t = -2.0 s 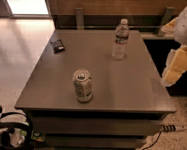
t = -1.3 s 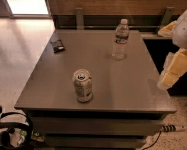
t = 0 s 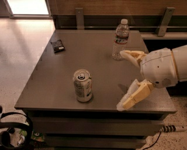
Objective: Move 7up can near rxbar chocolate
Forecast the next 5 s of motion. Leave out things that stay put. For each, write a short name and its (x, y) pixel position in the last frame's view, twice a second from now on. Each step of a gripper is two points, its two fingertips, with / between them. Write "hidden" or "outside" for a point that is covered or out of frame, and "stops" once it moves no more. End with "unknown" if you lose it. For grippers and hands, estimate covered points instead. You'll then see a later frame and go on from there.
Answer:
robot gripper: (121, 53)/(119, 108) (117, 51)/(114, 105) (108, 55)/(105, 107) (103, 59)/(100, 109) (96, 62)/(93, 110) (95, 63)/(91, 109) (92, 63)/(90, 108) (89, 68)/(86, 107) (83, 77)/(79, 99) (82, 79)/(79, 96) (81, 79)/(78, 96)

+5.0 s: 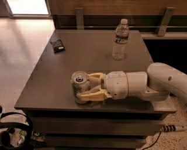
silver 7up can: (81, 87) (80, 83) (76, 71) (79, 60) (81, 50) (83, 42) (86, 40) (81, 39) (76, 37) (71, 36) (70, 36)
robot gripper: (81, 79)/(78, 96) (80, 75)/(77, 90) (77, 64)/(73, 77) (79, 55)/(74, 66) (81, 45)/(76, 54) (84, 38)/(78, 46) (86, 36)/(80, 43) (82, 34)/(75, 41) (77, 33)/(70, 39) (72, 32)/(65, 38) (71, 32)/(64, 37)

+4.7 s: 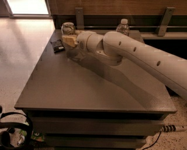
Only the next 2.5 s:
silver 7up can: (69, 36) (71, 36) (73, 35) (73, 35) (72, 36) (72, 37)
robot gripper: (70, 32)/(63, 37) (71, 32)/(64, 37) (73, 31)/(66, 36) (74, 32)/(67, 36) (73, 33)/(66, 37) (73, 33)/(66, 37)

